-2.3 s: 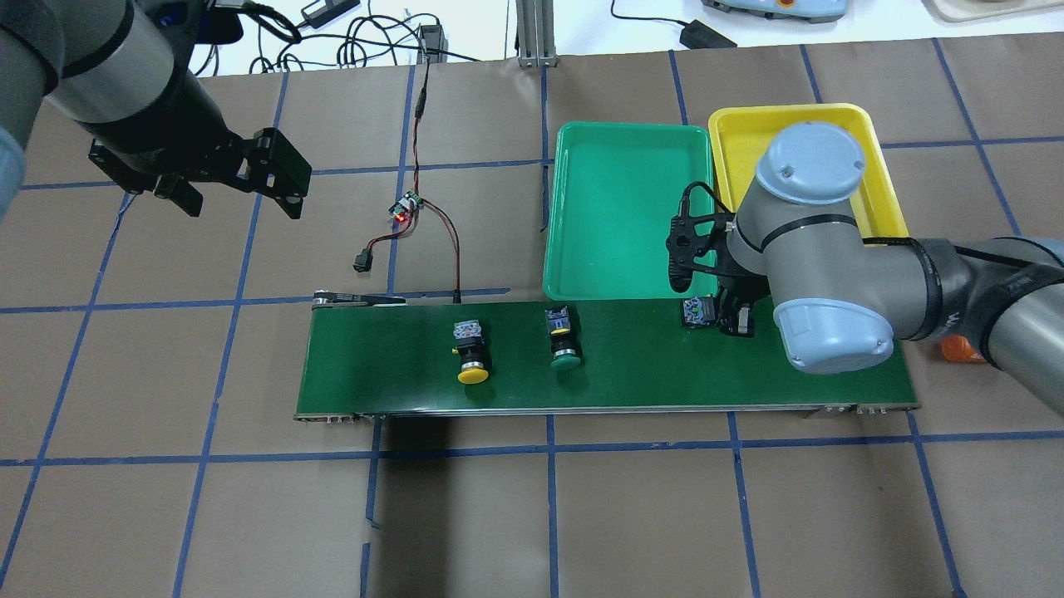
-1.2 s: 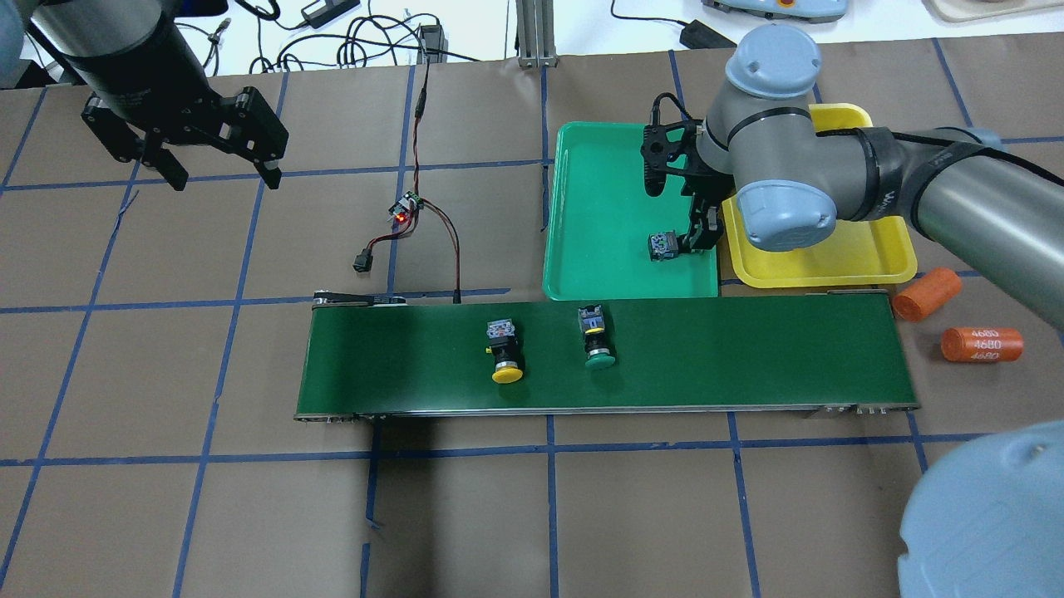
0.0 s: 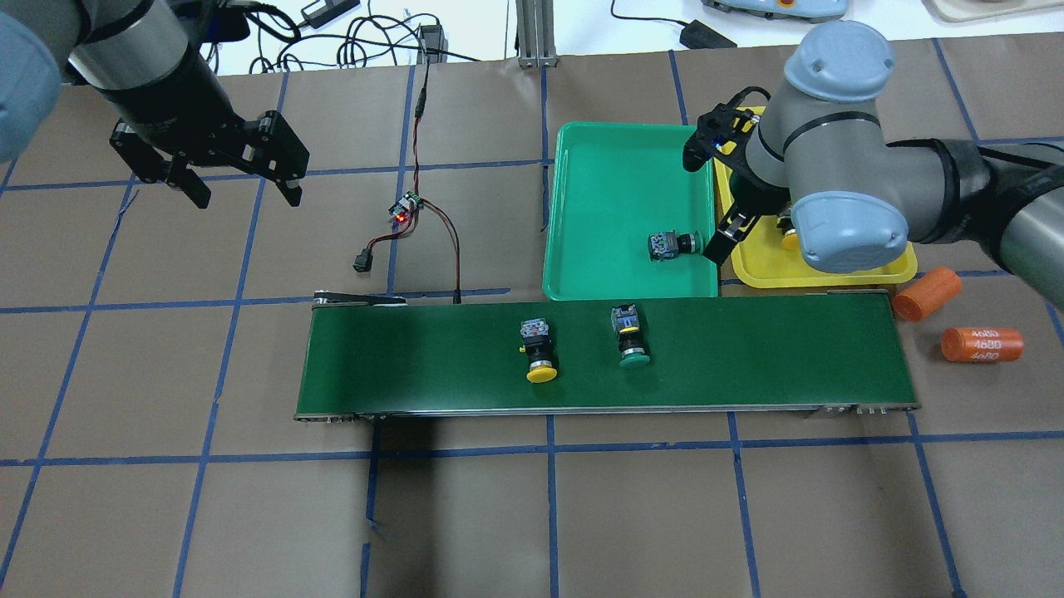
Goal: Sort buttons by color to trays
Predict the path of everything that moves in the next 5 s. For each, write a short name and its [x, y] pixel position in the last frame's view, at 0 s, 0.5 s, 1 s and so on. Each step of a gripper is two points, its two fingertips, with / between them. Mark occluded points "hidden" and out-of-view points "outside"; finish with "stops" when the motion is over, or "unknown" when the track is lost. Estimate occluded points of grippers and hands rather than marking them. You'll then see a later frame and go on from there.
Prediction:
green push button: [630, 336] [642, 336] [657, 336] [670, 336] [682, 336] [697, 336] [709, 336] [719, 335] [731, 326] [720, 295] [696, 251]
yellow push button: [539, 350] [551, 350] [566, 349] [578, 349] [590, 349] [604, 349] [615, 349] [626, 349] [644, 347] [658, 347] [672, 347]
robot's left gripper: [213, 205]/[296, 202] [180, 177]/[267, 171] [173, 177]/[261, 170] [175, 183]/[263, 176] [170, 179]/[259, 173] [172, 178]/[260, 170] [171, 171]/[258, 164] [169, 165]/[257, 158] stops
robot's right gripper: [716, 255]/[751, 210] [711, 300]/[768, 275] [706, 328]/[770, 317] [704, 329]/[769, 321] [702, 314]/[768, 307] [699, 317]/[765, 310] [697, 320]/[763, 314] [697, 334]/[760, 328] [714, 336]/[742, 333] [711, 278]/[732, 277] [686, 220]/[707, 219]

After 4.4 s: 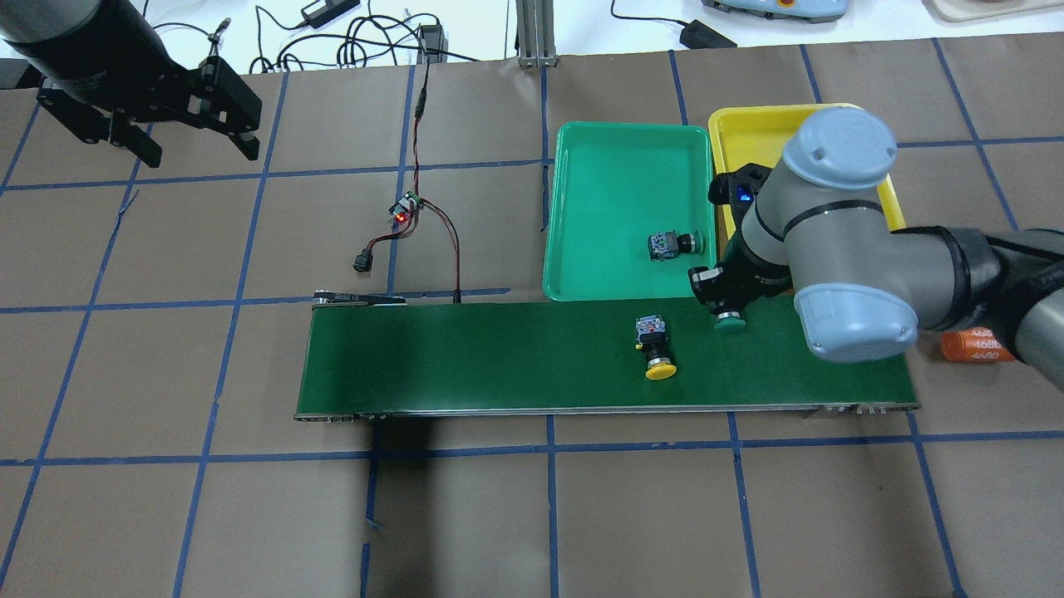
green push button: [725, 304] [701, 260] [689, 247] [695, 263] [680, 271] stops
yellow push button: [655, 347] [669, 347] [684, 347] [694, 347] [712, 346] [726, 346] [739, 344] [752, 308] [778, 260] [823, 223] [838, 224]
robot's right gripper: [713, 295]/[734, 293] [690, 224]/[711, 223] [670, 222]/[714, 221] [674, 242]/[740, 240] [690, 305]/[757, 301] [697, 328]/[760, 323] [713, 329]/[742, 327] [737, 276]/[765, 274] [787, 202]/[812, 198] [809, 201]/[837, 196] [773, 187]/[837, 177]

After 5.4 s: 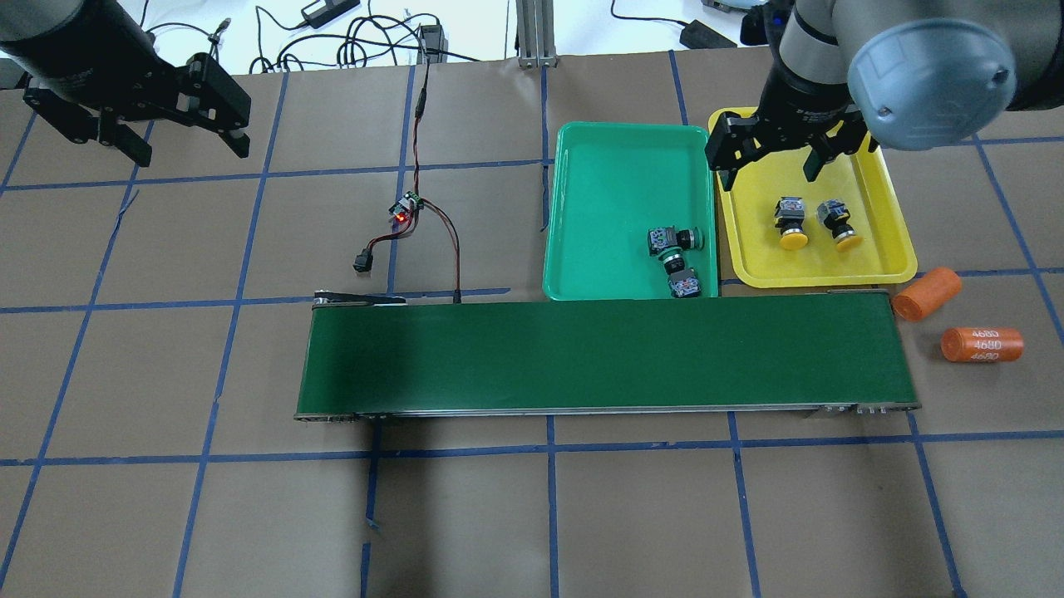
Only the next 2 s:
robot's right gripper: [728, 183]/[805, 175] [699, 200]/[792, 194] [700, 208]/[797, 202] stops

